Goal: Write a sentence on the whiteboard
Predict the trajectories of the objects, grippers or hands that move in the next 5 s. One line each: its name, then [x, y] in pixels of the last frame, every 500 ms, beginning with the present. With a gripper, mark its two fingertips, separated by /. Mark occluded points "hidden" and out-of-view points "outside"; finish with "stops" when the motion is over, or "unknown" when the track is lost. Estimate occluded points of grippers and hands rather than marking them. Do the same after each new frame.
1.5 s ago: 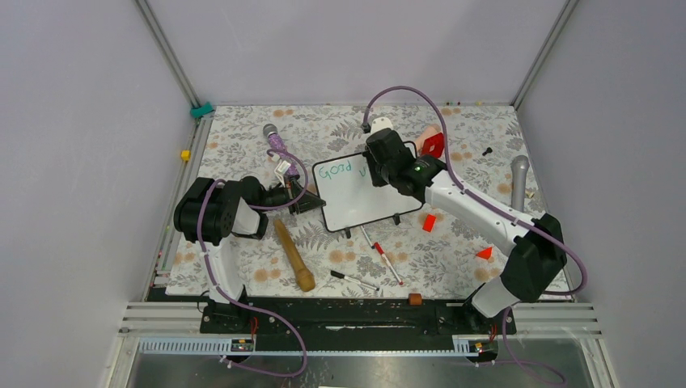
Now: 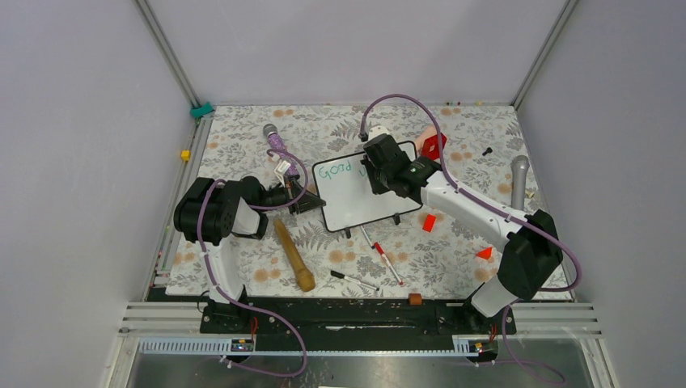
robot's right gripper: [375, 182]/[377, 182] [377, 173]/[379, 173] [378, 170]/[379, 169] [377, 168]/[379, 168] [377, 168]/[379, 168] [378, 178]/[380, 177] [378, 181]/[380, 180] [379, 180]/[380, 180] stops

